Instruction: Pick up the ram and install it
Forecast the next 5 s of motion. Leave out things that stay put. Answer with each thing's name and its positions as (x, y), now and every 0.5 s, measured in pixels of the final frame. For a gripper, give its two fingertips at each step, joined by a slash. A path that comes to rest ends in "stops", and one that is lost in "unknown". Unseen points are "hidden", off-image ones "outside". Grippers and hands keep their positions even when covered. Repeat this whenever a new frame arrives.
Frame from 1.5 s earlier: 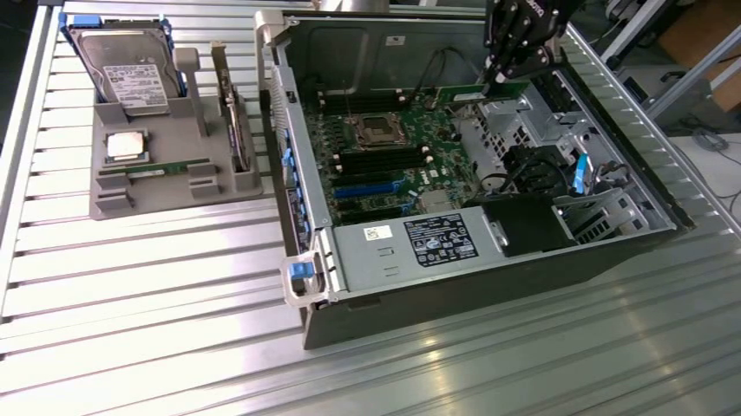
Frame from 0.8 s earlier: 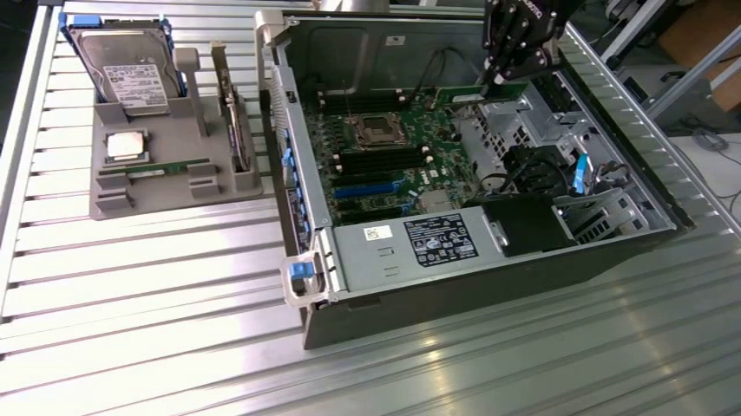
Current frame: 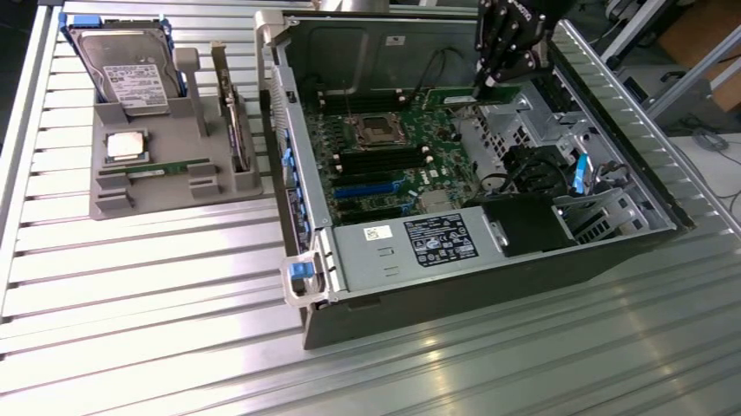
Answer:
green RAM stick: (475, 95) (471, 96) (467, 97) (463, 98) (460, 99) (458, 100) (455, 100) (454, 101) stops
gripper: (477, 92)/(479, 94) (476, 92)/(477, 94) (473, 93)/(474, 95) (468, 93)/(470, 96) (464, 94)/(465, 97) (462, 95)/(463, 98) (460, 96)/(461, 98) (459, 96)/(460, 99) (457, 97)/(458, 99) stops

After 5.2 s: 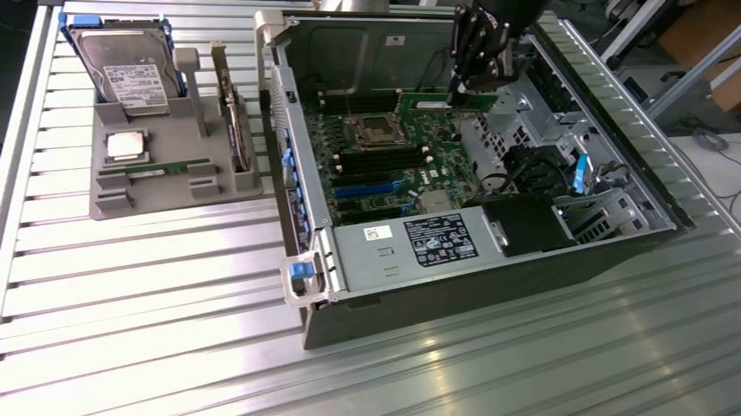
green RAM stick: (447, 102) (445, 103) (444, 103) (443, 103) (443, 103) (442, 104) (439, 105) (437, 106) (435, 107) (433, 108) (429, 109)
gripper: (452, 98)/(453, 101) (450, 99)/(451, 101) (449, 99)/(450, 102) (448, 99)/(449, 102) (448, 100)/(449, 102) (446, 100)/(447, 103) (443, 102)/(444, 104) (442, 103)/(442, 105) (439, 104)/(440, 106) stops

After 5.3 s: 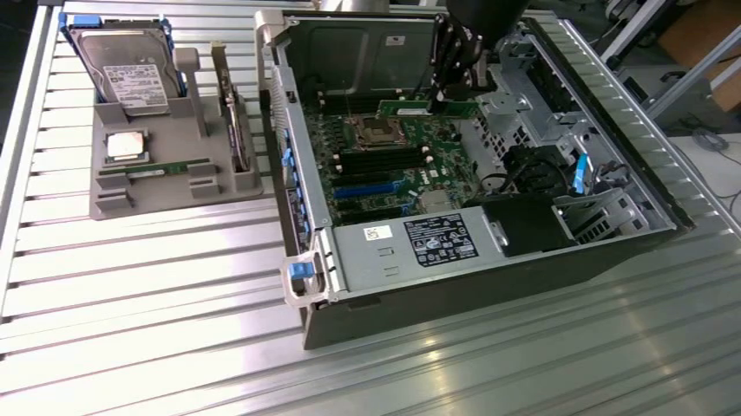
green RAM stick: (427, 110) (424, 104) (421, 100) (419, 99) stops
gripper: (432, 106)/(433, 108) (428, 101)/(429, 104) (424, 96)/(425, 98) (421, 93)/(422, 96) (420, 94)/(421, 96) (419, 94)/(420, 97) stops

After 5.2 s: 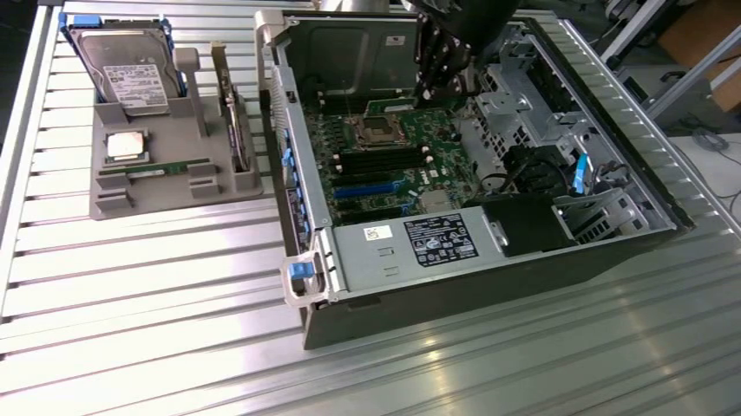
gripper: (417, 100)/(418, 103) (417, 102)/(418, 104) (416, 104)/(417, 107) (416, 106)/(417, 108) (415, 107)/(416, 110) (414, 109)/(415, 111) (414, 110)/(415, 112) (413, 111)/(414, 114) stops

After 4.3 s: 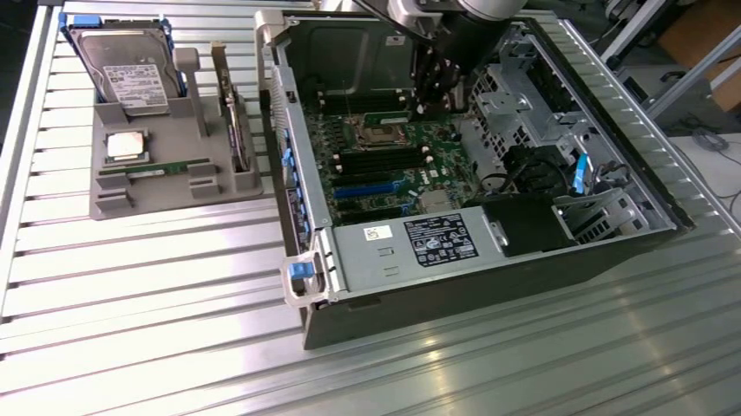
green RAM stick: (410, 116) (409, 117) (409, 118) (408, 120) (408, 121) (407, 124) (406, 125) stops
gripper: (413, 114)/(413, 116) (412, 116)/(413, 118) (411, 117)/(412, 119) (411, 118)/(412, 121) (410, 120)/(411, 123) (410, 122)/(410, 124) (409, 124)/(410, 126) stops

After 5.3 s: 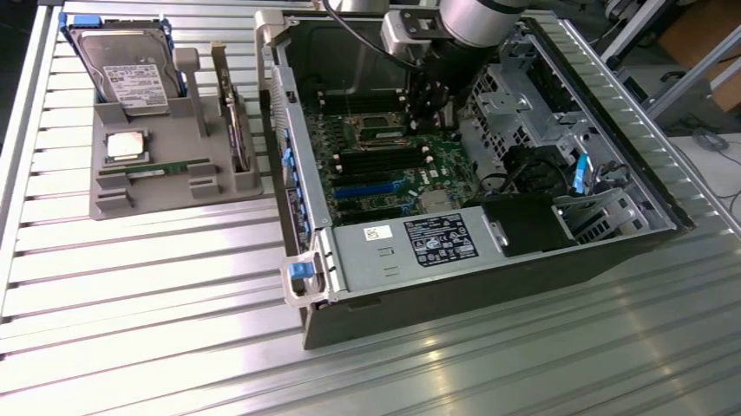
green RAM stick: (404, 131) (403, 132) (402, 134) (401, 136) (400, 141) (398, 145) (395, 147) (393, 148) stops
gripper: (407, 129)/(408, 132) (406, 131)/(407, 133) (405, 133)/(406, 135) (405, 136)/(406, 138) (404, 141)/(405, 143) (401, 144)/(402, 146) (400, 147)/(401, 149) (397, 146)/(398, 149) (395, 148)/(396, 150) stops

